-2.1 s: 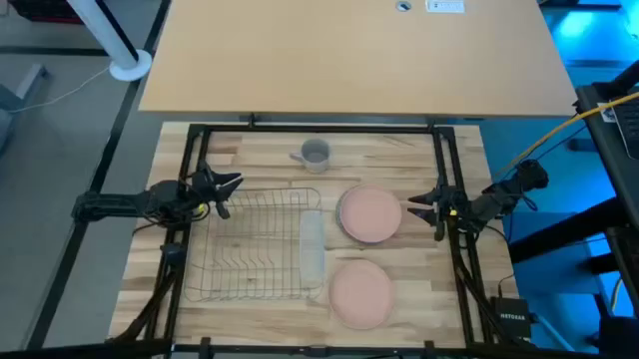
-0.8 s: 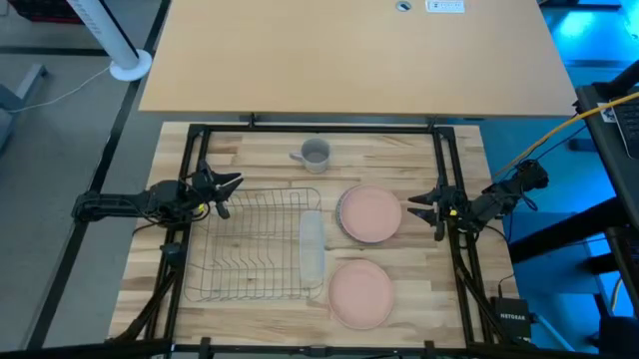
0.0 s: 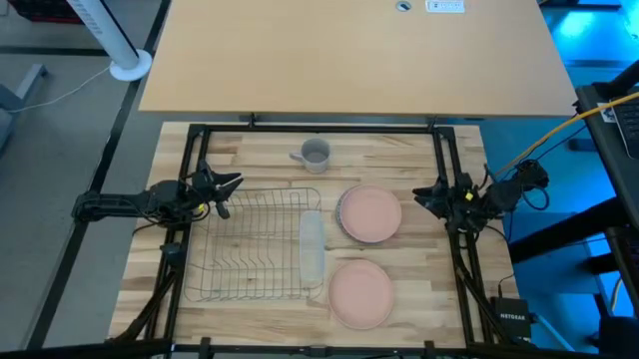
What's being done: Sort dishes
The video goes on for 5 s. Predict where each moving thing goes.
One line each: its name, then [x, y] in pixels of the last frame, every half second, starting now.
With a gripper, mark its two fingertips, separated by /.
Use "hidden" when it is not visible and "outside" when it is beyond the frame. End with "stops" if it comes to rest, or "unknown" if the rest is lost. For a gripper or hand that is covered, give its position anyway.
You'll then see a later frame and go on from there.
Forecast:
robot's right gripper: [414, 199]/[413, 192] [394, 224]/[393, 216] [375, 258]/[375, 251] [376, 270]/[380, 264] [377, 279]/[384, 274] [372, 280]/[378, 275] [383, 267]/[390, 260] [381, 268]/[388, 261] [378, 273]/[385, 267] [376, 275]/[377, 274] [384, 257]/[385, 257]

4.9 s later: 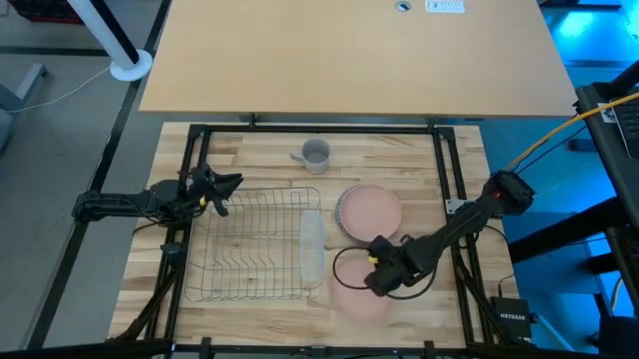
pink plate: [362, 287] [362, 266] [360, 242] [338, 217] [307, 193] [302, 194] [300, 204] [300, 206] [300, 207] [299, 209] [295, 211]
robot's left gripper: [241, 176]/[243, 179] [235, 179]/[234, 182] [231, 186]/[229, 190] [229, 185]/[227, 189] [222, 190]/[219, 196] [270, 220]/[269, 226] [269, 212]/[267, 218] [272, 211]/[268, 227] [273, 218]/[269, 230] [276, 226]/[275, 229] [274, 231]/[274, 232]
robot's right gripper: [382, 264]/[382, 263] [384, 241]/[385, 240] [381, 220]/[382, 220] [368, 191]/[368, 190] [335, 165]/[336, 165] [327, 180]/[327, 180] [327, 185]/[327, 185] [328, 185]/[329, 185] [328, 188]/[329, 188] [329, 195]/[330, 195] [319, 189]/[322, 189]

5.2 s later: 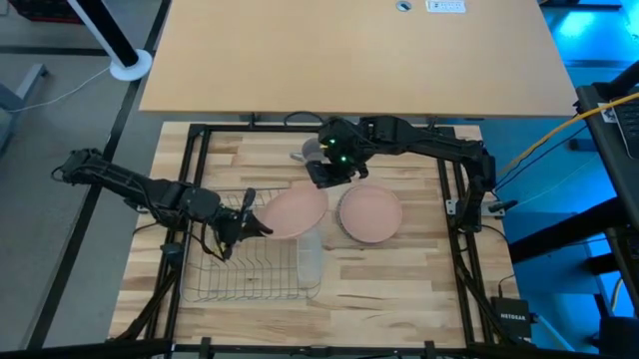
pink plate: [293, 211] [274, 202] [256, 193] [238, 193] [220, 206] [202, 219] [192, 229] [196, 233] [200, 238] [201, 240] [203, 242]
robot's left gripper: [271, 234]/[271, 234] [262, 230]/[262, 230] [241, 206]/[241, 206] [227, 201]/[227, 201] [218, 202]/[218, 202] [199, 215]/[199, 215] [199, 218]/[199, 218] [204, 222]/[204, 222] [210, 226]/[210, 226] [216, 232]/[216, 232] [219, 233]/[219, 233]
robot's right gripper: [317, 187]/[322, 187] [306, 180]/[312, 177] [310, 162]/[314, 156] [319, 165]/[322, 157] [322, 183]/[324, 175] [323, 197]/[323, 189] [313, 195]/[313, 187] [311, 199]/[310, 191] stops

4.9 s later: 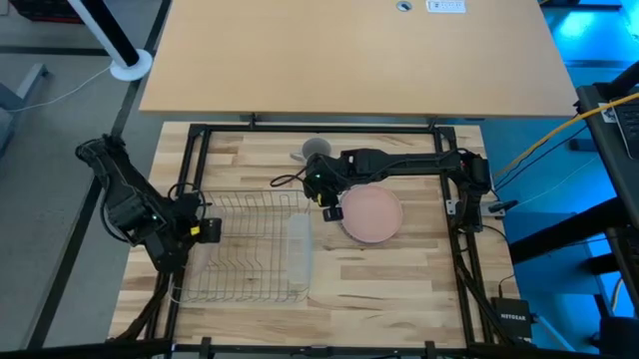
pink plate: [203, 242] [204, 242] [204, 241] [204, 240] [206, 238] [206, 236] [210, 232] [213, 229] stops
wire dish rack with utensil holder: [244, 246] [244, 246] [242, 247] [243, 247] [249, 244] [252, 242] [255, 240] stops
robot's left gripper: [219, 233]/[219, 233] [218, 234]/[220, 235] [217, 234]/[218, 235] [213, 233]/[215, 233] [213, 233]/[215, 233] [211, 229]/[212, 229] [214, 225]/[215, 225] [212, 219]/[217, 221] [210, 217]/[217, 221] [206, 221]/[215, 228] [199, 221]/[209, 229]
robot's right gripper: [314, 200]/[313, 192] [312, 208]/[310, 200] [278, 210]/[276, 201] [284, 222]/[282, 214] [295, 218]/[293, 210] [297, 224]/[295, 216] stops

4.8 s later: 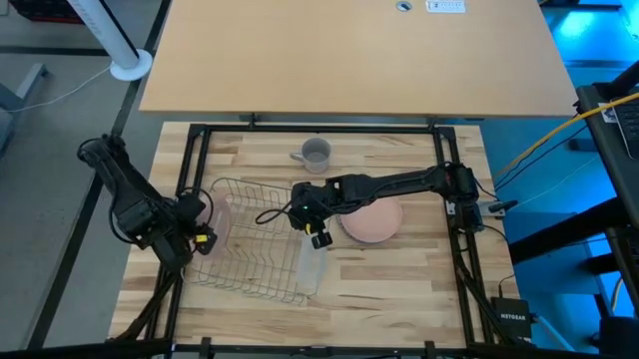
robot's left gripper: [202, 222]/[212, 230] [196, 218]/[205, 225] [192, 215]/[202, 220] [190, 213]/[200, 216] [180, 217]/[190, 218] [202, 197]/[206, 199] [231, 192]/[235, 204] [268, 232]/[269, 248] [277, 226]/[276, 243] [279, 219]/[279, 236] [279, 220]/[279, 236]
robot's right gripper: [299, 227]/[296, 219] [299, 227]/[296, 219] [299, 227]/[296, 218] [299, 227]/[296, 218] [299, 221]/[296, 213] [298, 210]/[296, 202] [327, 194]/[327, 185] [353, 230]/[353, 220] [383, 246]/[385, 237] [392, 239]/[393, 231] [390, 237]/[390, 229]

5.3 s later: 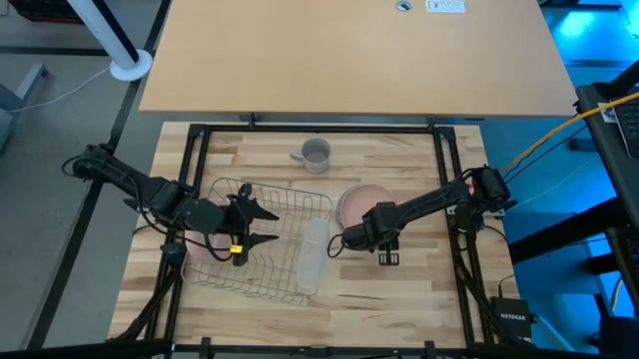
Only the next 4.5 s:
pink plate: [370, 213] [371, 211] [376, 209] [376, 209] [375, 213] [382, 215] [386, 216] stops
white patterned plate: [366, 214] [366, 213] [368, 212] [368, 212] [368, 213] [378, 215] [385, 215] [390, 214] stops
robot's right gripper: [390, 240]/[389, 232] [385, 239]/[385, 237] [384, 239]/[384, 238] [384, 242]/[384, 237] [390, 243]/[390, 234] [393, 248]/[393, 243] [387, 247]/[387, 246] [389, 245]/[389, 244] [388, 252]/[388, 247] [395, 242]/[395, 236]

